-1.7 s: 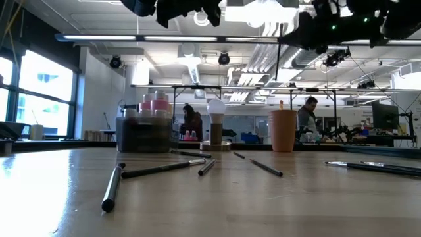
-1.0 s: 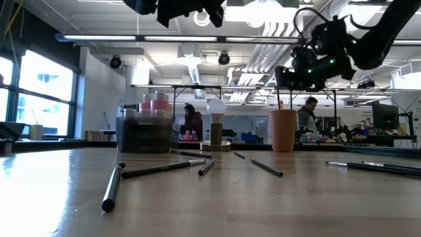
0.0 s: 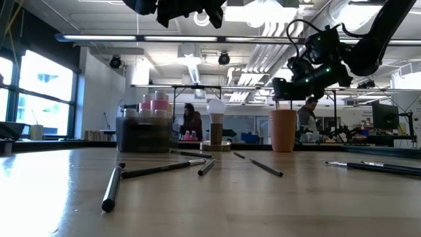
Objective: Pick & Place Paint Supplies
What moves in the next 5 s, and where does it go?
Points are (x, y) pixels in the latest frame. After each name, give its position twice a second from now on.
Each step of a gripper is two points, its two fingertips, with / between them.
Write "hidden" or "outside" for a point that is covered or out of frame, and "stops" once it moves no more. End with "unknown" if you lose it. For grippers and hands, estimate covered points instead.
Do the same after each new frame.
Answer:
robot's left gripper: outside outside outside (238, 29)/(237, 21) (249, 30)/(248, 23) (238, 35)/(236, 29) (207, 28)/(206, 22) (201, 42)/(200, 37) (198, 48)/(197, 42) (191, 56)/(188, 49) (191, 54)/(188, 48)
robot's right gripper: (273, 98)/(277, 99) (275, 56)/(280, 58) (281, 27)/(284, 31) (287, 45)/(287, 50) (295, 55)/(294, 61) (299, 51)/(296, 58) (297, 51)/(295, 57) (297, 56)/(295, 61) (292, 53)/(293, 60) (295, 35)/(295, 37) (308, 70)/(308, 70)

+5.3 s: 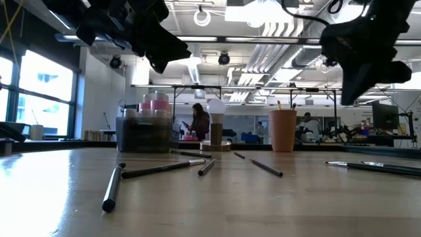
robot's right gripper: (345, 104)/(345, 104) (376, 129)/(377, 129) (376, 140)/(379, 141) (364, 151)/(369, 152) (367, 168)/(372, 168) (370, 169)/(375, 168) (373, 169)/(374, 169) (366, 168)/(366, 168) (358, 167)/(358, 167) (354, 167)/(356, 166) (347, 165)/(350, 164)

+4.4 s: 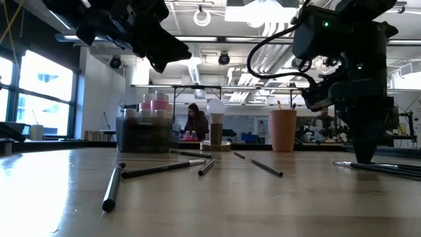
thin black paintbrush: (399, 167) (400, 167) (401, 167) (401, 167) (401, 167) (401, 167) (401, 167) (402, 167) (404, 166) (384, 132) (334, 80)
robot's right gripper: (357, 167)/(359, 167) (345, 165)/(348, 164) (351, 140)/(355, 141) (370, 137)/(375, 138) (371, 150)/(377, 150) (369, 152)/(375, 152) (364, 152)/(371, 153) (371, 165)/(376, 165) (374, 166)/(374, 166) (359, 131)/(359, 131) (313, 64)/(313, 64)

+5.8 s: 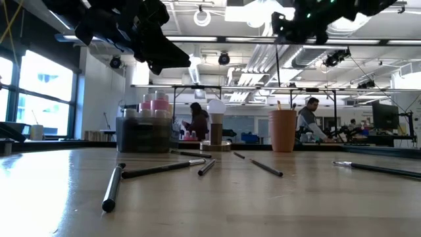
thin black paintbrush: (278, 61) (276, 94) (275, 107) (275, 118) (277, 125) (279, 128) stops
robot's right gripper: (276, 42)/(276, 42) (272, 73)/(272, 73) (269, 89)/(269, 89) (269, 90)/(270, 90) (264, 75)/(270, 75) (271, 26)/(276, 29) (281, 23)/(284, 29) (288, 37)/(291, 42) (313, 102)/(318, 105) (336, 128)/(341, 132) (345, 133)/(348, 134)

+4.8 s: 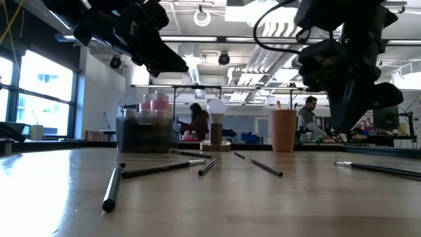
black paintbrush with silver ferrule: (381, 169) (381, 169) (381, 169) (381, 169) (381, 169) (381, 169) (381, 169) (381, 169) (381, 169) (381, 169) (378, 161)
robot's right gripper: (336, 129)/(342, 132) (337, 128)/(337, 128) (347, 151)/(347, 151) (339, 149)/(339, 149) (335, 148)/(335, 148) (335, 149)/(335, 149) (338, 149)/(341, 150) (325, 146)/(336, 150) (334, 160)/(341, 162) (334, 165)/(341, 166) (341, 166)/(341, 166)

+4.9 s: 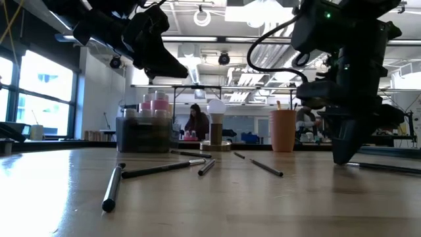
black paintbrush with silver ferrule: (383, 168) (359, 133) (334, 98) (310, 63) (284, 49) (276, 72) (272, 99) (275, 112) (277, 116) (281, 126) (281, 126)
robot's right gripper: (340, 166)/(342, 166) (342, 166)/(342, 166) (320, 116)/(320, 116) (291, 45)/(291, 45) (280, 23)/(280, 23) (268, 56)/(268, 56) (264, 78)/(264, 78) (264, 91)/(264, 91) (264, 95)/(264, 95) (260, 91)/(265, 90) (264, 30)/(270, 31)

